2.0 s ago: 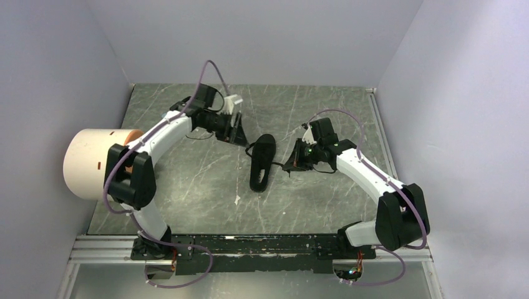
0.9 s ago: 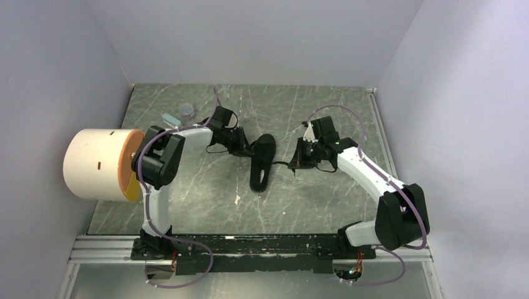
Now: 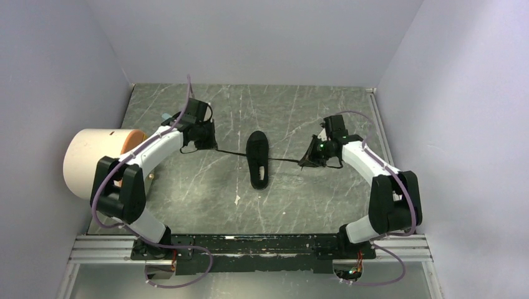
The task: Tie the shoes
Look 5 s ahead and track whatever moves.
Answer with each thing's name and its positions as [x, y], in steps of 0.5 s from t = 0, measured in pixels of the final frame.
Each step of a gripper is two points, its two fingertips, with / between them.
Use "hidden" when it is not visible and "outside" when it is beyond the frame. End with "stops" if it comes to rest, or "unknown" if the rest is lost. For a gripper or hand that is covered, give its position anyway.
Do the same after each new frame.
robot's left gripper: [218, 148]/[218, 148] [215, 163]/[215, 163] [207, 163]/[222, 163] [237, 163]/[247, 170] [235, 160]/[244, 167] [242, 162]/[243, 163] [242, 156]/[242, 156] [245, 159]/[245, 159] [250, 156]/[250, 156] [253, 154]/[253, 154] [248, 160]/[248, 160]
robot's right gripper: [300, 164]/[300, 164] [322, 164]/[322, 164] [308, 159]/[308, 159] [285, 170]/[285, 170] [279, 180]/[279, 180] [273, 192]/[273, 192] [265, 193]/[265, 193] [270, 176]/[270, 176] [274, 172]/[274, 172] [261, 132]/[261, 132] [223, 153]/[226, 155]

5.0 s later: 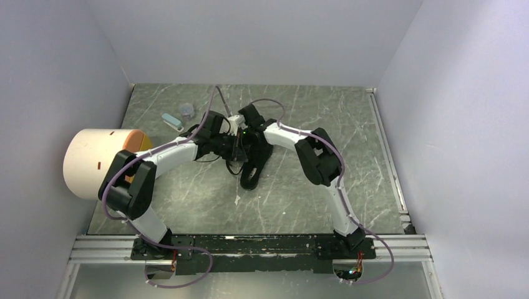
robot's left gripper: [247, 160]/[247, 160] [249, 157]/[249, 157] [253, 154]/[253, 154] [255, 153]/[255, 153] [258, 152]/[258, 152] [258, 150]/[258, 150] [258, 152]/[258, 152] [258, 152]/[258, 152] [257, 150]/[257, 150] [256, 151]/[256, 151] [253, 154]/[253, 154]
robot's right gripper: [223, 153]/[227, 155] [246, 138]/[257, 143] [254, 167]/[269, 168] [252, 177]/[264, 177] [267, 174]/[282, 170] [230, 172]/[242, 165] [233, 172]/[241, 168] [229, 163]/[235, 161] [233, 162]/[233, 162] [233, 159]/[233, 159] [227, 177]/[227, 177]

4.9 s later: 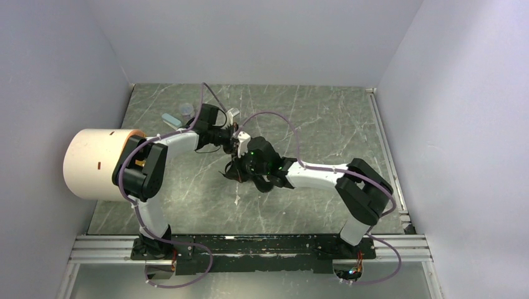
robot's right gripper: [227, 175]/[227, 174] [234, 190]/[240, 184] [232, 179]/[235, 177] [244, 173]/[248, 172] [229, 186]/[241, 179] [231, 188]/[240, 183] [240, 182]/[240, 182] [253, 161]/[253, 160] [277, 164]/[277, 164] [285, 170]/[290, 169] [262, 164]/[266, 159]

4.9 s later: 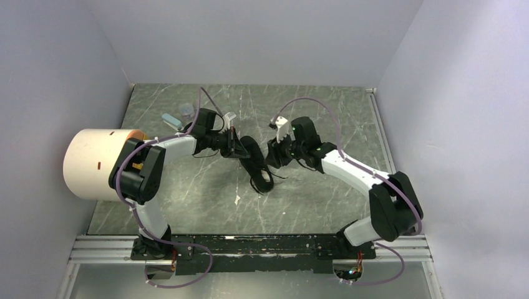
robot's left gripper: [250, 157]/[250, 157] [250, 156]/[250, 156] [249, 159]/[249, 159] [251, 176]/[251, 176] [244, 176]/[250, 175] [238, 158]/[245, 156] [256, 161]/[260, 160] [255, 164]/[256, 164] stops
robot's right gripper: [264, 162]/[270, 156] [259, 171]/[263, 165] [265, 164]/[265, 164] [264, 164]/[264, 164] [266, 167]/[266, 167] [267, 169]/[267, 169] [264, 168]/[264, 168] [262, 167]/[262, 167] [260, 162]/[261, 162] [259, 162]/[259, 162] [260, 160]/[265, 158]

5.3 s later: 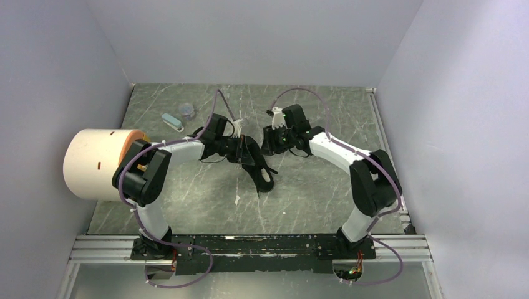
robot's left gripper: [255, 164]/[255, 164] [254, 165]/[254, 165] [255, 163]/[255, 163] [255, 163]/[255, 163] [256, 159]/[256, 159] [255, 158]/[255, 158] [255, 156]/[255, 156] [255, 156]/[255, 156] [255, 156]/[255, 156] [245, 153]/[253, 155] [247, 159]/[257, 167]
robot's right gripper: [260, 153]/[266, 151] [256, 159]/[260, 158] [258, 160]/[258, 160] [258, 158]/[258, 158] [260, 154]/[264, 154] [259, 157]/[262, 156] [255, 161]/[257, 160] [259, 152]/[262, 151] [256, 158]/[259, 157] stops

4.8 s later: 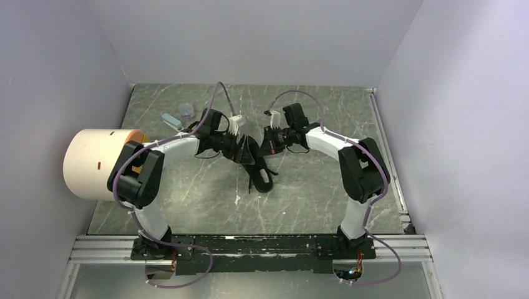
robot's left gripper: [245, 157]/[255, 163] [245, 161]/[255, 170] [250, 157]/[255, 161] [254, 159]/[254, 159] stops
robot's right gripper: [257, 155]/[257, 155] [257, 155]/[257, 155] [257, 156]/[257, 156] [257, 159]/[257, 159] [254, 159]/[254, 159] [252, 160]/[256, 160] [266, 147]/[269, 146] [260, 159]/[261, 158] [259, 160]/[261, 159] [255, 159]/[257, 159] [255, 160]/[255, 160]

